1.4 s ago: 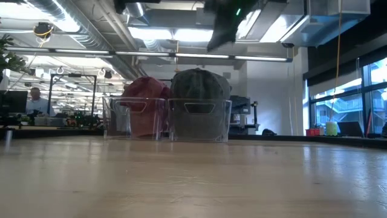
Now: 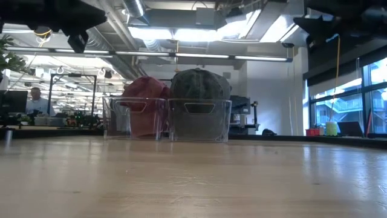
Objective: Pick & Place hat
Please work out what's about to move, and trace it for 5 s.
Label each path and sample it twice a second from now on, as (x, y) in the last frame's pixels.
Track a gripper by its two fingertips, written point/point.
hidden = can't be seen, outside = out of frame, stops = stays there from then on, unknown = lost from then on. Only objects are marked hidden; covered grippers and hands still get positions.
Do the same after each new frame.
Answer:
left gripper: (107, 19)/(105, 13) (103, 32)/(101, 27) (99, 46)/(97, 41) (99, 54)/(97, 49) (100, 56)/(98, 51) (101, 51)/(99, 46) (101, 45)/(99, 40) (101, 47)/(99, 43) stops
right gripper: (294, 20)/(306, 3) (299, 20)/(311, 4) (304, 20)/(317, 5) (303, 23)/(315, 10) (302, 33)/(311, 21) (301, 39)/(308, 26) (300, 45)/(306, 32) (298, 56)/(303, 46) (298, 61)/(302, 52) stops

